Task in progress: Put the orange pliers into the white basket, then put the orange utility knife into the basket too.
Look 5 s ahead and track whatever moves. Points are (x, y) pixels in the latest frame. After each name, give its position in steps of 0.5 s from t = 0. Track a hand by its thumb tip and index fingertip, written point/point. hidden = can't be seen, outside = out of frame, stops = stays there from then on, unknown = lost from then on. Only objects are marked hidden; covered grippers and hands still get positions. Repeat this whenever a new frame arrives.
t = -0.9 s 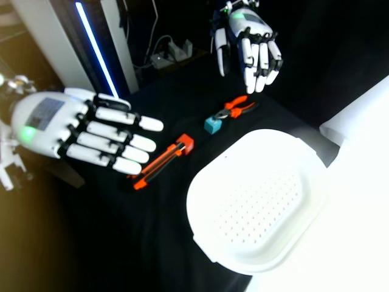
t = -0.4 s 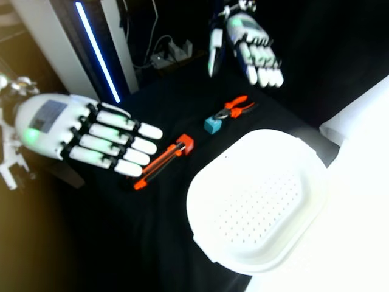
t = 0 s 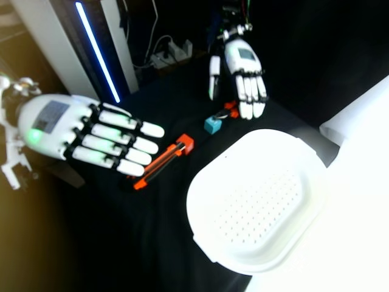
orange pliers: (236, 108) (233, 99) (256, 91) (258, 145) (258, 179) (258, 186) stops
orange utility knife: (156, 166) (156, 166) (156, 166) (156, 166) (156, 166) (156, 166) (141, 155) (160, 140) (198, 163) (211, 197) (217, 203)
left robot hand: (129, 116)/(162, 133) (129, 120)/(161, 136) (129, 121)/(162, 136) (131, 124)/(164, 138) (132, 129)/(164, 143) (145, 144)/(176, 161) (151, 144)/(175, 157) (182, 125)/(210, 136) (220, 143)/(244, 160) (240, 146)/(274, 156) (185, 92)/(222, 100)
right robot hand: (211, 97)/(244, 116) (215, 106)/(236, 109) (241, 109)/(263, 107) (236, 147)/(267, 165) (229, 140)/(278, 172) (232, 92)/(253, 113) (238, 74)/(252, 91) (235, 71)/(250, 88) (233, 73)/(245, 88) (235, 74)/(245, 86) (235, 58)/(268, 68)

